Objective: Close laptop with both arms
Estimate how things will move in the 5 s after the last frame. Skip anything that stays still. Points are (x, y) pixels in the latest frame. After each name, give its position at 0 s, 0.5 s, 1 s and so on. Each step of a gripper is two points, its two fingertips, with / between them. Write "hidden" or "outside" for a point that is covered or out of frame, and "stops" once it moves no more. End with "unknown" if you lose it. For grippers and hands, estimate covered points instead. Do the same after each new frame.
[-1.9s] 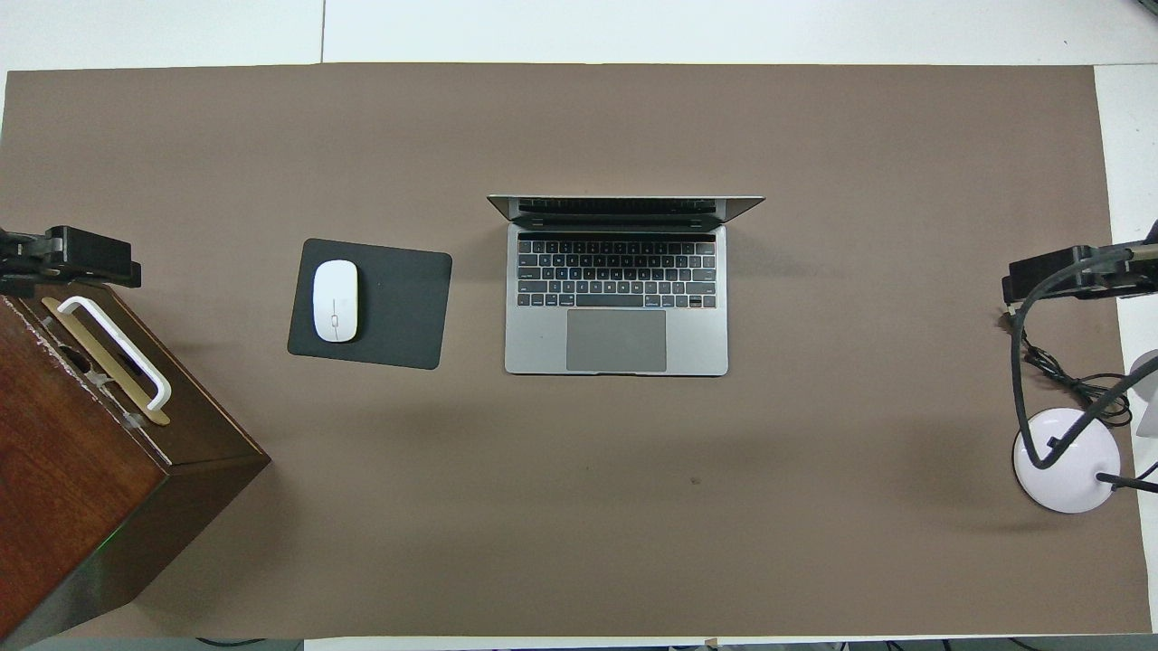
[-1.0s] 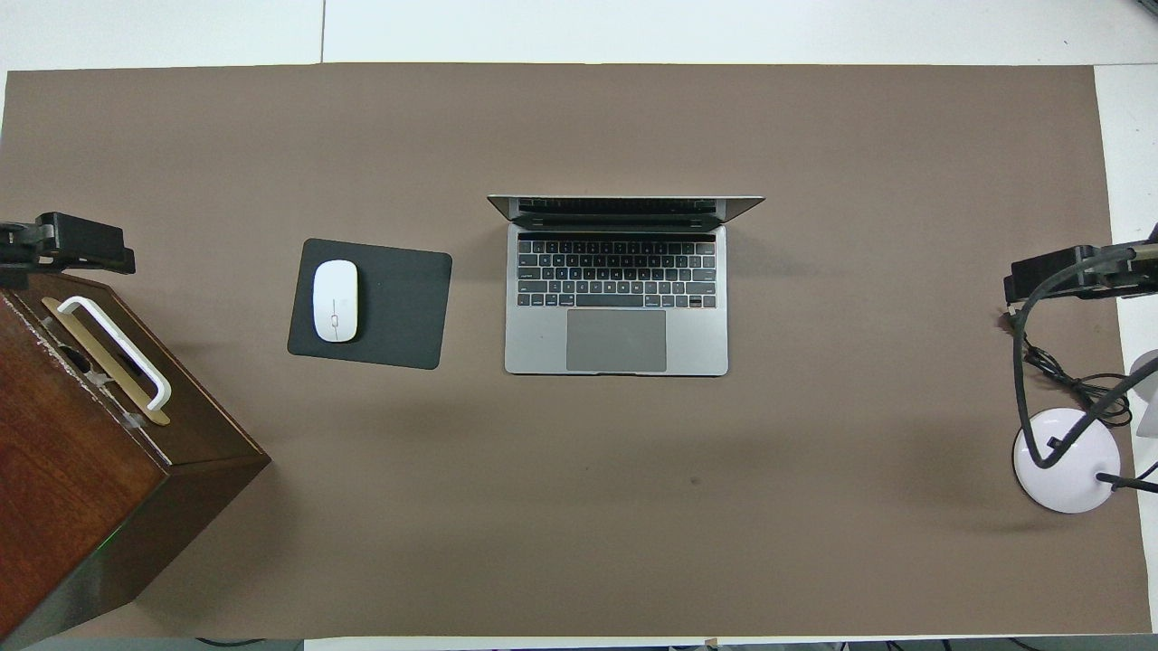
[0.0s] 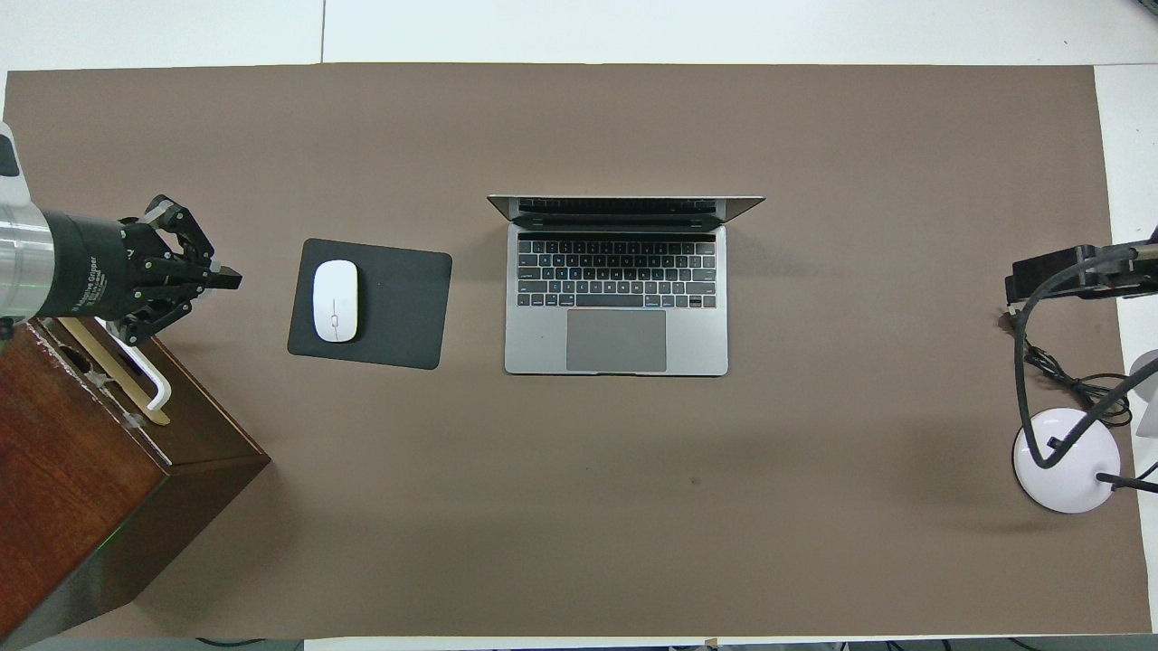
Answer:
robot's left gripper: (228, 274)/(227, 275) (265, 264)/(265, 265) (356, 290)/(356, 291) (389, 303)/(389, 303) (446, 323)/(447, 324) (491, 335)/(492, 335) (511, 337)/(511, 337) stops
robot's right gripper: (1122, 285)/(1014, 289) (1123, 285)/(1015, 289) (1105, 221)/(1029, 230) (1057, 190)/(1056, 190) (1047, 129)/(1046, 129) (991, 87)/(990, 87) (920, 55)/(919, 55) (847, 16)/(846, 16) outside outside (618, 16)/(617, 16)

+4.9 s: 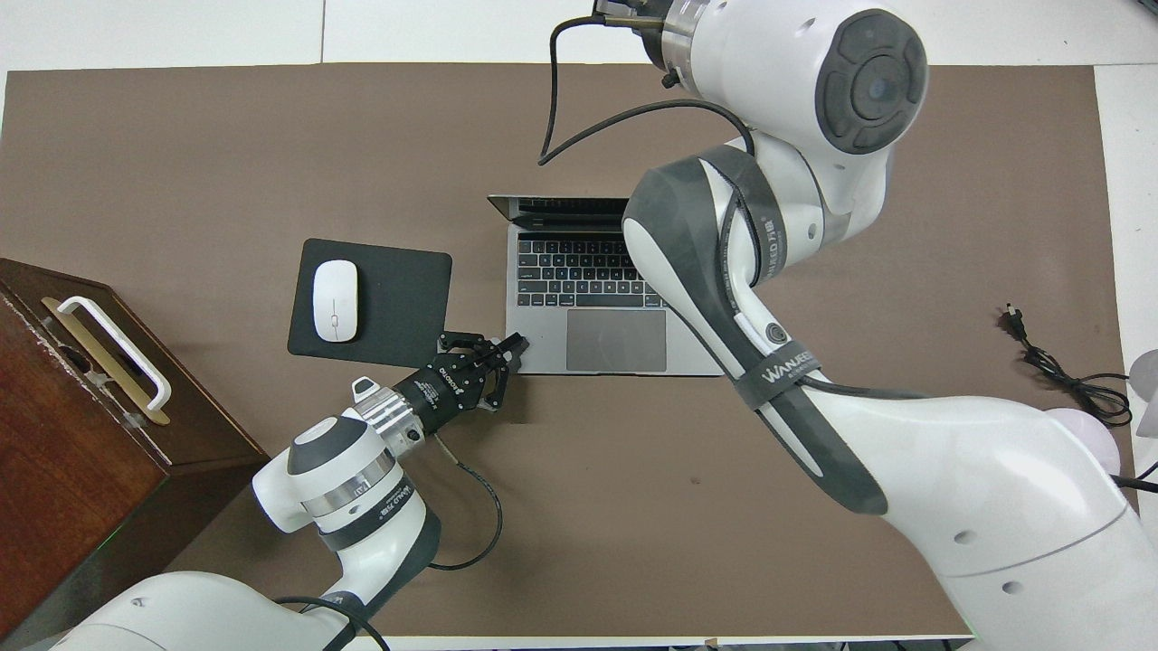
robot's right gripper: (623, 7)/(622, 7) (614, 57)/(613, 57) (601, 82)/(600, 82) (590, 116)/(590, 116) (592, 149)/(591, 149) (601, 174)/(600, 174) (596, 192)/(596, 192) (603, 214)/(602, 214) (598, 222)/(598, 222) (598, 242)/(597, 242) (602, 254)/(601, 254)

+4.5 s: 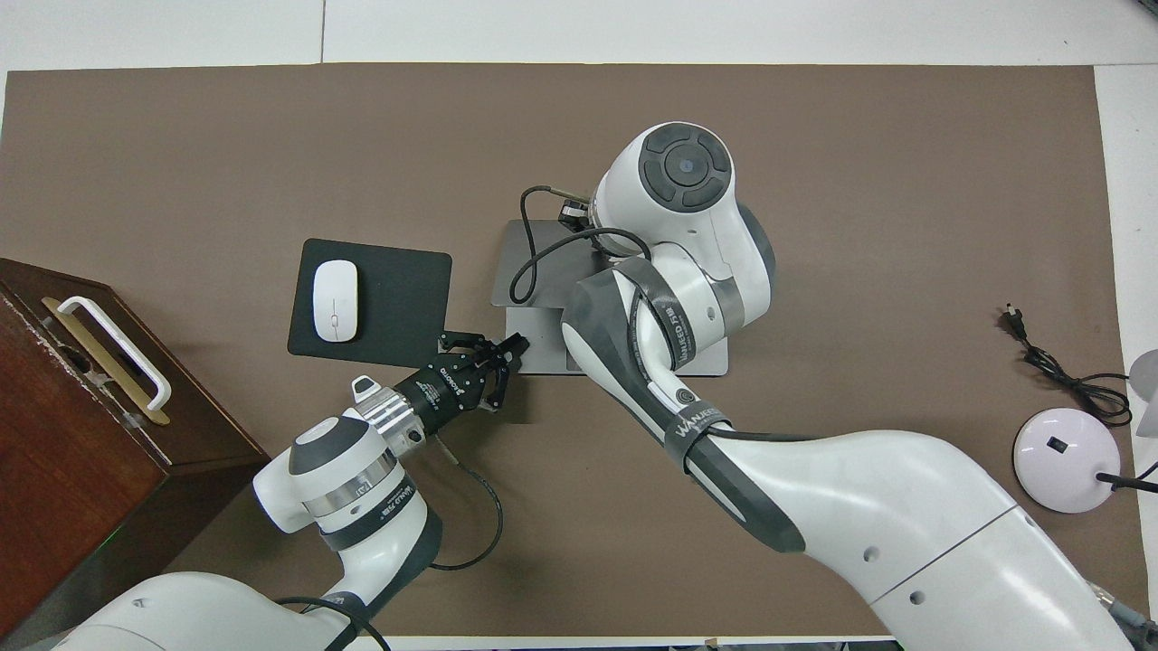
robot's right gripper: (598, 241)/(597, 241) (602, 254)/(601, 254) (601, 261)/(600, 261) (598, 266)/(598, 266) (598, 271)/(598, 270) (598, 271)/(598, 271) (601, 253)/(600, 253) (611, 226)/(610, 226) (662, 199)/(662, 199) (747, 172)/(747, 172) (832, 177)/(831, 177)

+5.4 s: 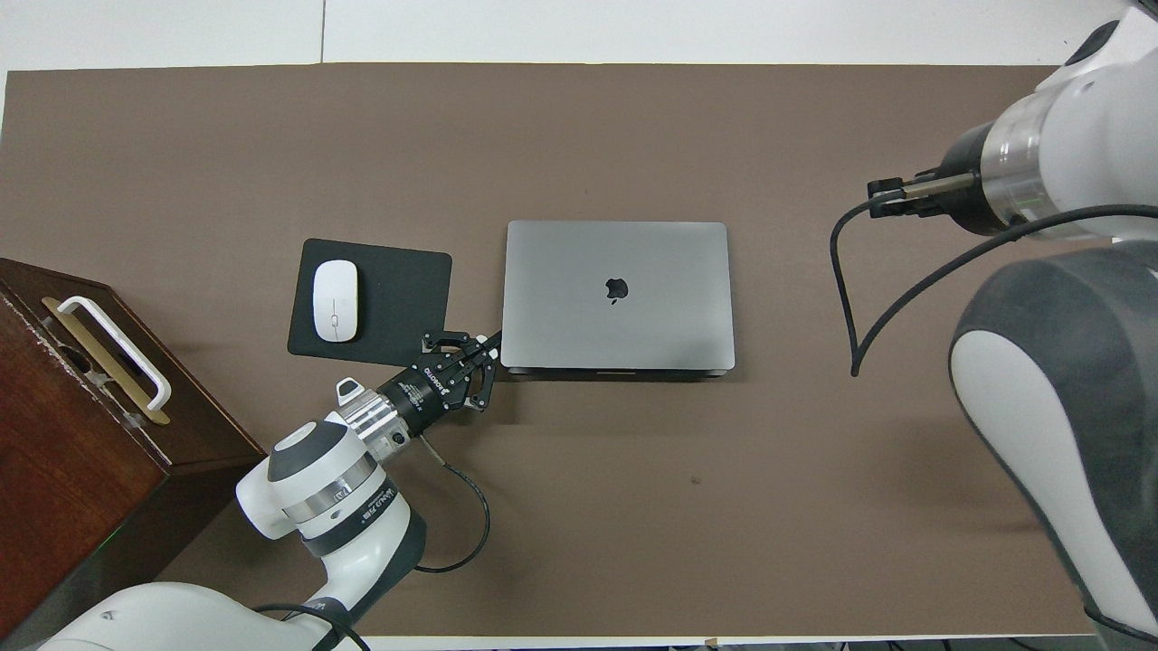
robot's left gripper: (502, 330)/(503, 331) (493, 346)/(494, 347) (475, 352)/(475, 353) (423, 311)/(423, 311) (339, 187)/(340, 188) (232, 143)/(232, 144) (152, 161)/(152, 161) (77, 234)/(77, 234) (53, 373)/(51, 374) (87, 378)/(33, 407) (109, 321)/(26, 364)
robot's right gripper: (892, 203)/(891, 203) (973, 244)/(971, 244) (1026, 265)/(1025, 265) (1052, 264)/(1012, 264) (1098, 260)/(992, 261) (1101, 260)/(995, 261) stops

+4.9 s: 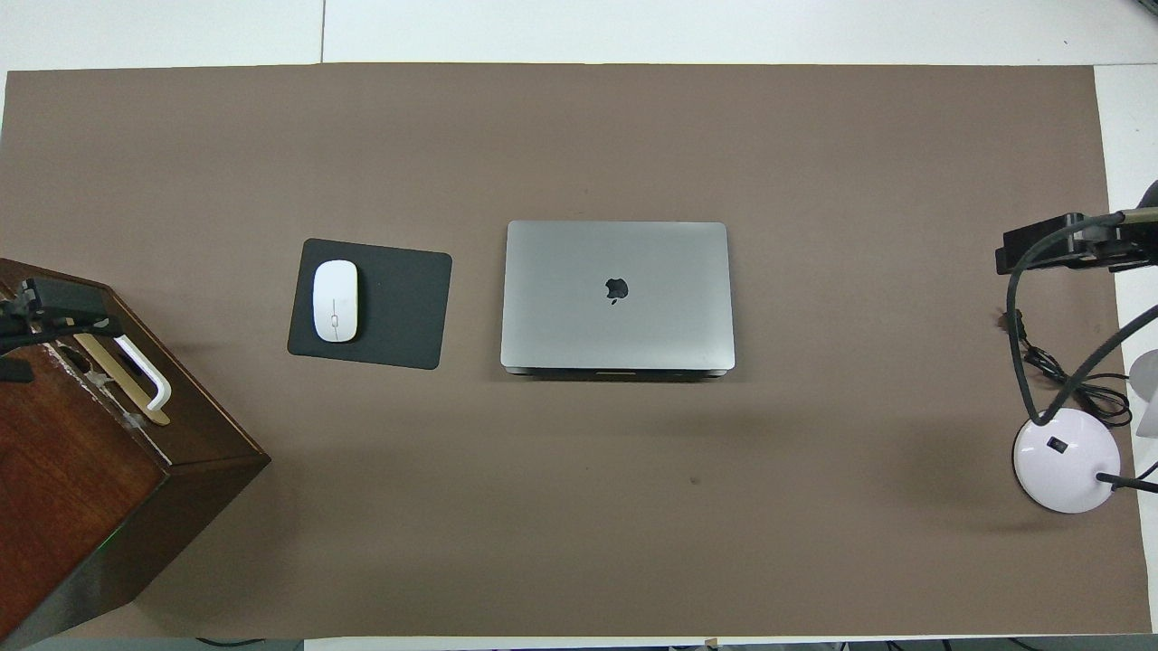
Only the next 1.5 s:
robot's left gripper: (109, 327)/(25, 370) (121, 291)/(37, 327) (131, 253)/(45, 280) (123, 250)/(27, 270)

